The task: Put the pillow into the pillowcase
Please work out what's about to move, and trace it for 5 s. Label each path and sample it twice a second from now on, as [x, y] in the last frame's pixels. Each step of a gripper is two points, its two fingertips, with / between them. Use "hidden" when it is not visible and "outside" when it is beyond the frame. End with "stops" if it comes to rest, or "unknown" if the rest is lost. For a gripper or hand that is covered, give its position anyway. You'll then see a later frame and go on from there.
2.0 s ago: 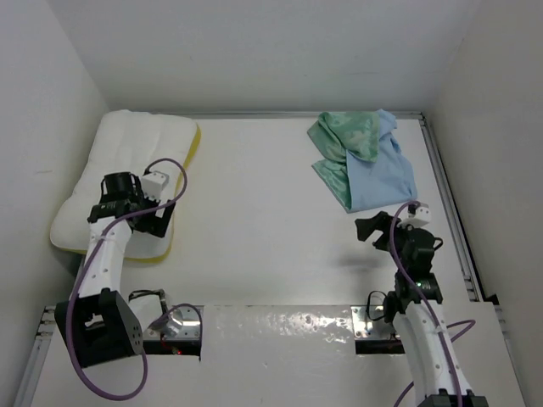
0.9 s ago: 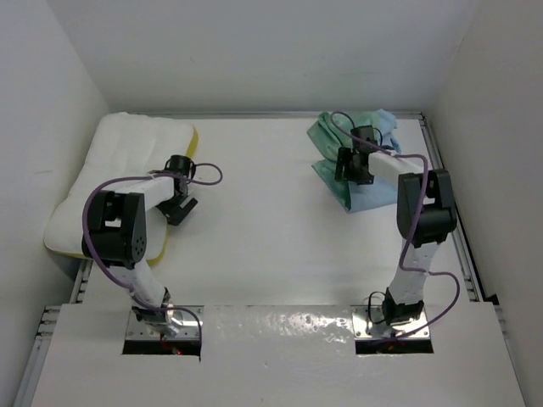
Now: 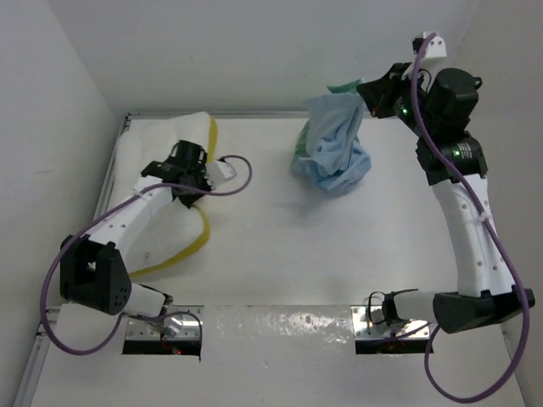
white pillow with yellow edge: [161, 197] [205, 212] [217, 193] [217, 178] [185, 172] [158, 166] stops
blue and green pillowcase: [333, 142] [352, 193] [354, 204] [357, 203] [346, 158] [286, 118] [253, 182] [253, 182] [272, 167] [363, 93] [361, 171]
robot's left gripper: [195, 199]/[195, 200] [180, 249]/[179, 256] [175, 199]/[187, 227] [175, 206]/[193, 227] [133, 211]/[153, 219] [125, 197]/[153, 205] [180, 146]/[199, 160] [207, 164]/[216, 169] [214, 145]/[214, 145] [241, 74]/[241, 74] [226, 187]/[239, 201]
robot's right gripper: [359, 85]/[359, 85] [403, 82]/[432, 91] [369, 168]/[387, 172] [343, 204]/[350, 205] [377, 72]/[377, 72] [254, 213]/[267, 191] [304, 159]/[316, 155] [300, 170]/[319, 178] [318, 172]/[318, 172] [446, 97]/[446, 97] [421, 146]/[424, 147]

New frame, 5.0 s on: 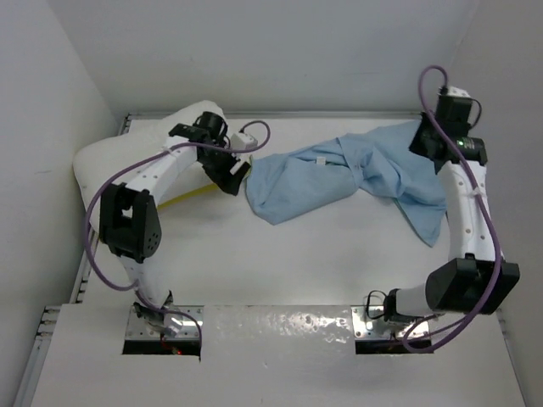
white pillow with yellow edge: [158, 166] [155, 165] [160, 196] [161, 209] [161, 209] [159, 204] [187, 195] [229, 203] [239, 190] [239, 189] [235, 188]
blue and green pillowcase: [361, 174] [361, 172] [361, 172] [361, 172] [361, 172] [361, 172] [342, 175] [360, 178] [372, 176] [374, 176] [376, 173]
robot's left gripper: [225, 181]/[237, 194] [191, 175]/[205, 196] [189, 223]/[189, 223] [201, 150]/[210, 178] [210, 161]/[217, 182] [212, 179]/[212, 180] [233, 162]/[233, 163] [281, 173]/[282, 174] [266, 145]/[283, 156] [260, 127]/[270, 145] [271, 211]/[269, 239]
robot's right gripper: [414, 143]/[416, 144] [310, 169]/[330, 166] [321, 222]/[321, 222] [308, 149]/[331, 142] [328, 146]/[348, 144] [341, 149]/[341, 149] [338, 129]/[338, 129] [321, 143]/[321, 143] [309, 158]/[336, 152] [344, 169]/[352, 169] [329, 196]/[342, 195]

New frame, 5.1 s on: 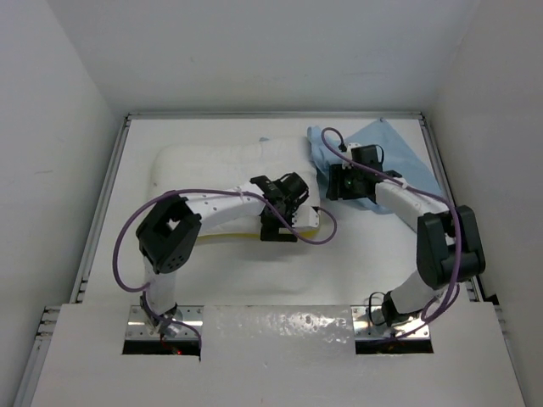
white pillow with yellow edge: [235, 188] [230, 179] [230, 174] [233, 174] [240, 186] [241, 188] [241, 188] [250, 198] [282, 238] [293, 256] [276, 249]
blue and green pillowcase: [377, 173] [374, 161] [371, 163] [365, 179] [367, 196] [370, 200] [371, 201] [374, 202] [385, 204] [393, 212] [393, 212]
robot's left gripper: [271, 210]/[269, 237] [270, 203]/[270, 203] [278, 184]/[278, 185] [275, 177]/[276, 177] [281, 207]/[280, 231] [268, 116]/[283, 135] [277, 134]/[292, 149] [285, 159]/[285, 159] [294, 184]/[294, 184] [297, 198]/[297, 198] [300, 196]/[300, 196]
robot's right gripper: [328, 195]/[342, 194] [332, 171]/[345, 170] [333, 164]/[333, 164] [322, 197]/[322, 197] [348, 183]/[352, 184] [327, 147]/[334, 149] [320, 177]/[336, 183] [327, 179]/[327, 179] [340, 151]/[340, 151] [346, 168]/[355, 170] [338, 158]/[346, 160]

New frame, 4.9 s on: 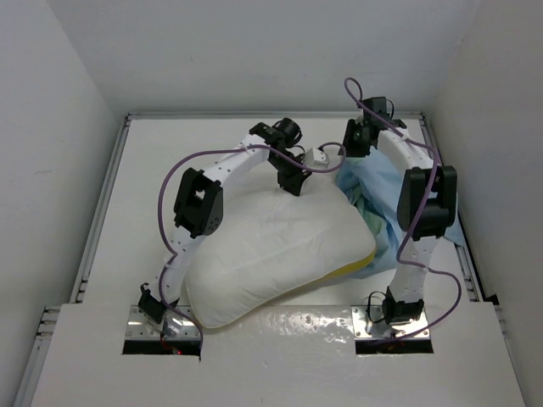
white pillow with yellow edge: [276, 249] [276, 246] [278, 244] [280, 244] [279, 242] [272, 226] [262, 204] [259, 199] [258, 199] [257, 201] [266, 192]
blue and green pillowcase: [393, 211] [393, 212] [393, 208] [395, 202] [395, 202] [391, 199] [383, 192] [386, 186] [387, 185] [388, 185] [392, 185]
robot's left gripper: [300, 196]/[300, 196] [303, 190]/[303, 191] [308, 196]/[308, 197] [311, 194]/[311, 195] [312, 196]/[312, 197] [305, 181]/[305, 181] [294, 156]/[296, 157] [292, 136]/[293, 138] [300, 209]/[298, 232] [295, 225]/[295, 225] [310, 209]/[310, 209]
robot's right gripper: [340, 152]/[345, 154] [343, 166]/[362, 163] [347, 170]/[349, 169] [337, 164]/[337, 164] [334, 147]/[334, 147] [327, 176]/[327, 176] [311, 177]/[333, 175] [354, 190]/[376, 194] [355, 220]/[372, 225] [357, 227]/[357, 227] [344, 218]/[344, 218]

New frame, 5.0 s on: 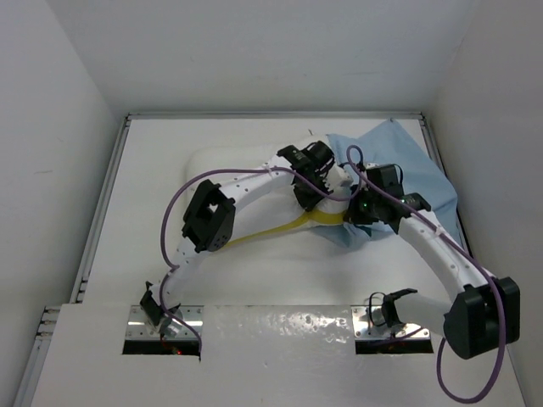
white pillow with yellow edge: [266, 192] [281, 184] [282, 192] [283, 195] [284, 194] [286, 196] [287, 198] [287, 198] [288, 205] [290, 224] [288, 233]
blue and green pillowcase: [392, 185] [400, 188] [401, 189] [401, 190] [401, 190] [401, 191] [401, 192] [401, 192] [401, 195] [403, 207] [403, 213]
robot's left gripper: [310, 209]/[310, 210] [320, 202]/[320, 202] [328, 206]/[328, 206] [328, 212]/[328, 212] [331, 211]/[331, 211] [333, 204]/[339, 218] [318, 162]/[318, 162] [282, 127]/[298, 141] [294, 167]/[294, 168] [297, 188]/[297, 188] [295, 193]/[295, 193]
robot's right gripper: [343, 218]/[343, 218] [326, 229]/[352, 231] [351, 198]/[360, 199] [358, 194]/[358, 194] [351, 188]/[351, 188] [345, 210]/[348, 211] [354, 168]/[355, 168] [340, 136]/[349, 138] [340, 148]/[345, 149] [338, 161]/[345, 161] [339, 172]/[339, 172]

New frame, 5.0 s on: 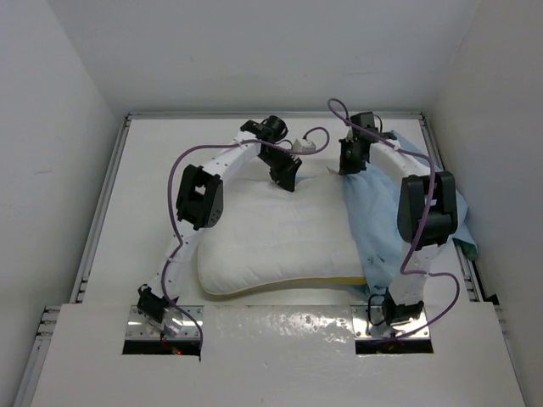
white pillow with yellow edge: [288, 233] [285, 237] [257, 210] [229, 195] [220, 197] [212, 192] [210, 183] [210, 183] [209, 178] [217, 177] [231, 176]
blue and green pillowcase: [403, 213] [395, 209] [379, 206] [355, 180] [349, 165] [342, 161] [339, 159] [338, 159] [338, 159] [345, 162] [359, 168]
robot's left gripper: [295, 193]/[295, 193] [290, 190]/[290, 191] [270, 158]/[271, 158] [228, 143]/[229, 143] [219, 138]/[230, 145] [242, 210]/[246, 235] [237, 202]/[247, 221] [247, 184]/[263, 206] [224, 197]/[237, 216] [254, 196]/[254, 196] [276, 194]/[276, 194]
robot's right gripper: [339, 172]/[339, 172] [307, 165]/[307, 165] [277, 161]/[277, 161] [268, 144]/[274, 144] [305, 196]/[305, 196] [310, 228]/[330, 223] [297, 216]/[312, 214] [291, 205]/[311, 203] [297, 215]/[302, 214] [286, 193]/[286, 193] [278, 217]/[278, 217]

